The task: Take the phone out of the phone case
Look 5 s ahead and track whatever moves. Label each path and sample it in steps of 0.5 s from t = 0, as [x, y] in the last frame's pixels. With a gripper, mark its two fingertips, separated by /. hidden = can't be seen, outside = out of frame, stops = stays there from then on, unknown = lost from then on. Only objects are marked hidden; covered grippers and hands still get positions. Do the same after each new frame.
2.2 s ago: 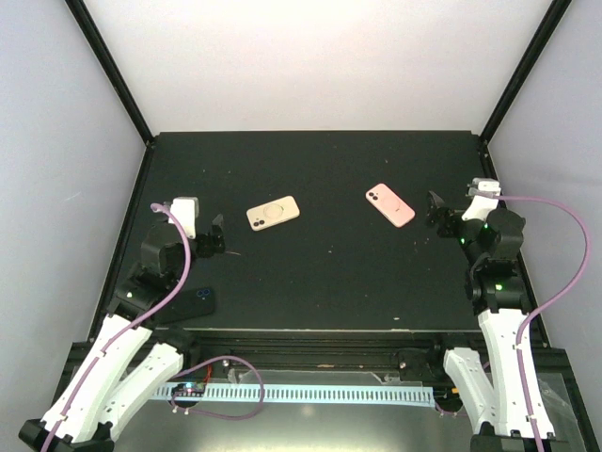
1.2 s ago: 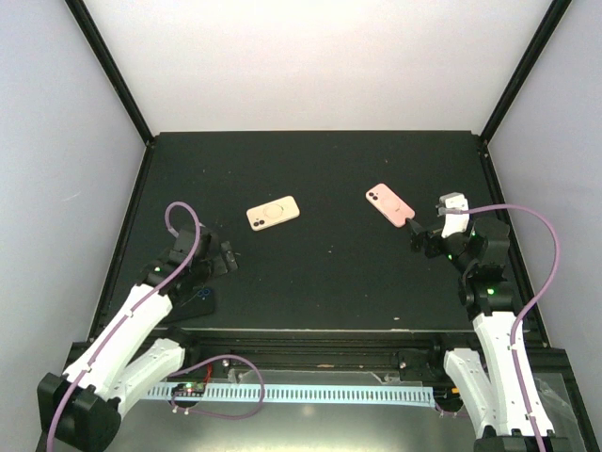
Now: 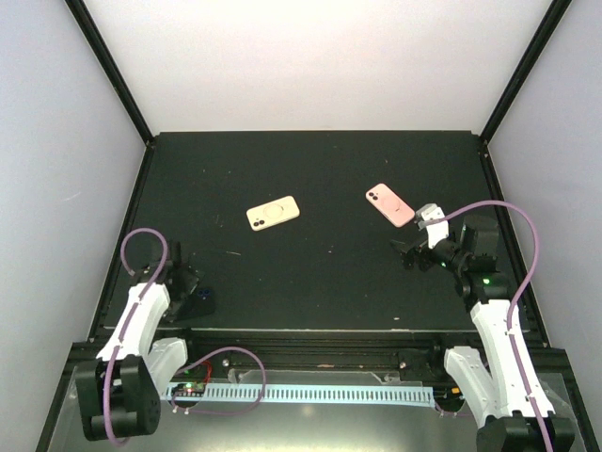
blue phone: [185, 306] [188, 305] [188, 305] [188, 305] [189, 304] [190, 302] [193, 301] [193, 295] [194, 285] [210, 276] [259, 273]
black phone case: [185, 306] [188, 305] [188, 305] [188, 305] [189, 304] [190, 302] [193, 301] [193, 295] [194, 285] [210, 276] [259, 273]
left gripper: [200, 279]/[173, 315] [220, 280]/[186, 314] [215, 284]/[187, 321] [211, 286]/[182, 323] [216, 279]/[179, 308] [220, 273]/[184, 299] [207, 285]/[179, 316] [209, 280]/[180, 312] [216, 268]/[183, 298] [231, 265]/[197, 287] [273, 266]/[249, 282]

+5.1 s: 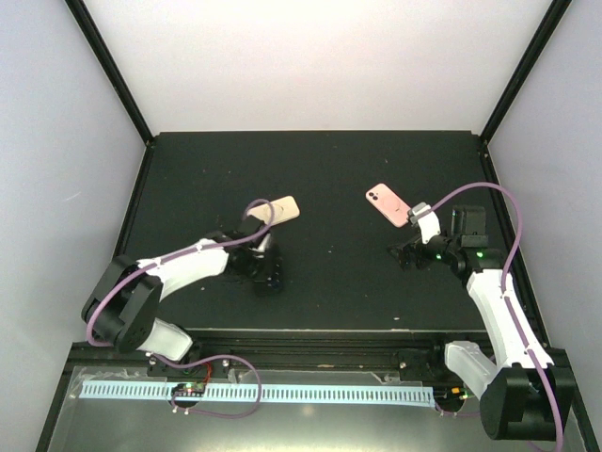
blue phone: [266, 273] [298, 286] [306, 290] [306, 290] [306, 290] [306, 290] [306, 290] [306, 286] [309, 281] stops
black phone case: [266, 273] [298, 286] [306, 290] [306, 290] [306, 290] [306, 290] [306, 290] [306, 286] [309, 281] stops
left gripper: [279, 266]/[256, 282] [309, 271]/[286, 288] [312, 278]/[295, 298] [314, 291]/[297, 311] [323, 296]/[299, 313] [324, 296]/[296, 311] [324, 297]/[294, 309] [320, 289]/[296, 306] [319, 278]/[300, 297] [320, 277]/[303, 291] [318, 280]/[304, 291]
right gripper: [387, 249]/[404, 267] [385, 250]/[404, 268] [386, 252]/[404, 273] [385, 254]/[404, 276] [382, 254]/[402, 276] [386, 251]/[404, 274] [390, 247]/[407, 272] [390, 257]/[412, 279] [364, 267]/[383, 282] [330, 269]/[343, 286] [321, 273]/[333, 291]

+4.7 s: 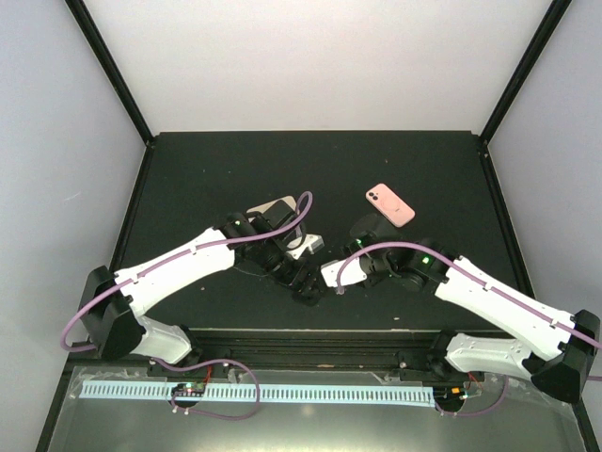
blue phone: [313, 282] [312, 280] [312, 274] [326, 269] [338, 266] [340, 266] [341, 267] [342, 268] [342, 266] [342, 265] [339, 258]
black phone case: [313, 282] [312, 280] [312, 274] [326, 269] [338, 266] [340, 266] [341, 267] [342, 268] [342, 266] [342, 265] [339, 258]
left gripper: [318, 281]/[304, 292] [318, 279]/[305, 290] [317, 274]/[304, 285] [306, 266]/[296, 275] [302, 262]/[295, 269] [332, 268]/[329, 273] [337, 262]/[335, 267] [342, 256]/[339, 262] [342, 255]/[340, 260] [342, 251]/[339, 257] [340, 242]/[337, 246]
right gripper: [323, 271]/[334, 290] [319, 274]/[333, 293] [319, 276]/[331, 291] [338, 274]/[345, 282] [353, 272]/[356, 276] [355, 273]/[357, 278] [356, 274]/[358, 279] [356, 275]/[358, 280] [356, 274]/[357, 278] [356, 271]/[357, 279] [358, 262]/[357, 287]

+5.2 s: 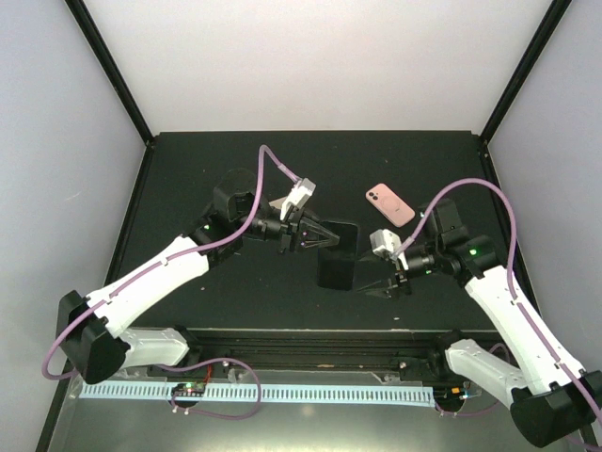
blue phone: [338, 255] [330, 252] [328, 249] [327, 248] [328, 246] [328, 239] [328, 228] [326, 229] [328, 233] [341, 237] [352, 237]
black phone case: [338, 255] [330, 252] [328, 249] [327, 248] [328, 246] [328, 239] [328, 228] [326, 229] [328, 233] [341, 237] [352, 237]
left gripper: [340, 238]/[337, 243] [332, 234]/[329, 239] [329, 230]/[327, 234] [328, 229]/[326, 234] [327, 227]/[325, 232] [327, 220]/[325, 225] [326, 210]/[325, 214] [324, 210]/[323, 215] [314, 203]/[310, 210] [304, 207]/[298, 218] [318, 246]/[318, 256]
right gripper: [358, 259]/[357, 290] [352, 266]/[352, 294] [348, 268]/[346, 290] [345, 270]/[342, 286] [345, 271]/[343, 282] [347, 261]/[346, 270] [348, 239]/[349, 249] [345, 238]/[346, 246] [345, 242]/[346, 247] [355, 248]/[356, 253] [362, 249]/[363, 255]

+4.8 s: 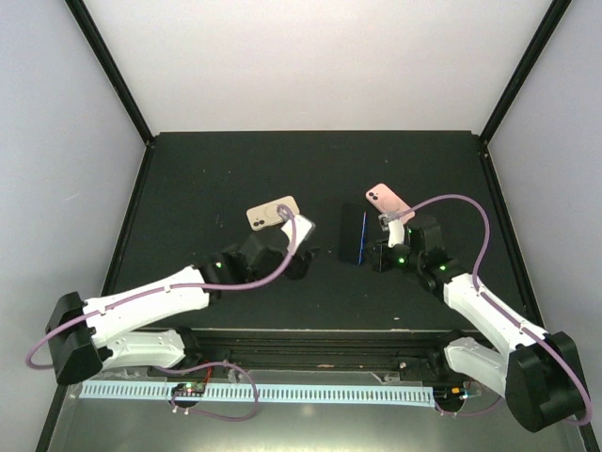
blue phone: [353, 234] [351, 242] [355, 248] [356, 251] [352, 252] [343, 255] [336, 256] [362, 251] stops
black phone case: [353, 234] [351, 242] [355, 248] [356, 251] [352, 252] [343, 255] [336, 256] [362, 251] stops
left gripper: [318, 249]/[311, 257] [317, 242]/[331, 252] [334, 252]/[350, 261] [342, 261]/[359, 264] [342, 261]/[358, 264] [335, 261]/[351, 263] [330, 260]/[346, 262] [313, 255]/[339, 264] [336, 255]/[357, 263] [352, 255]/[370, 263] [356, 252]/[368, 257]
right gripper: [363, 248]/[364, 253] [361, 253]/[362, 259] [366, 259]/[367, 265] [367, 258]/[368, 264] [364, 257]/[365, 263] [357, 257]/[359, 263] [351, 256]/[354, 262] [371, 255]/[372, 260] [371, 252]/[373, 258] stops

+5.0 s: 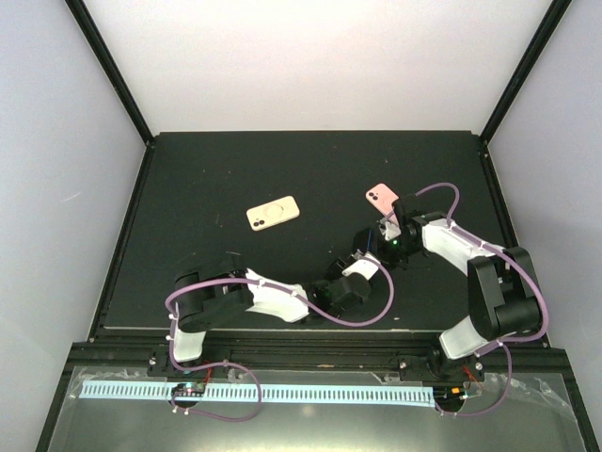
blue phone: [364, 250] [361, 247] [358, 247] [353, 244] [322, 237] [321, 237] [321, 238] [329, 236] [341, 227] stops
black phone case: [365, 250] [363, 248] [361, 248] [358, 246] [385, 234] [424, 208] [449, 204] [443, 209] stops
left gripper: [357, 252]/[368, 257] [356, 251]/[363, 254] [353, 251]/[359, 253] [347, 248]/[354, 251] [318, 242]/[324, 244] [317, 242]/[323, 244] [317, 243]/[323, 245] [325, 241]/[330, 244] [340, 236]/[344, 241] [340, 234]/[342, 239] [318, 224]/[335, 224]
right gripper: [371, 250]/[373, 255] [368, 249]/[370, 254] [365, 249]/[367, 254] [359, 250]/[361, 255] [387, 241]/[389, 248] [428, 210]/[430, 215] [455, 200]/[457, 206] [452, 205]/[454, 216] [439, 224]/[439, 235] [435, 222]/[436, 233] [411, 214]/[424, 227]

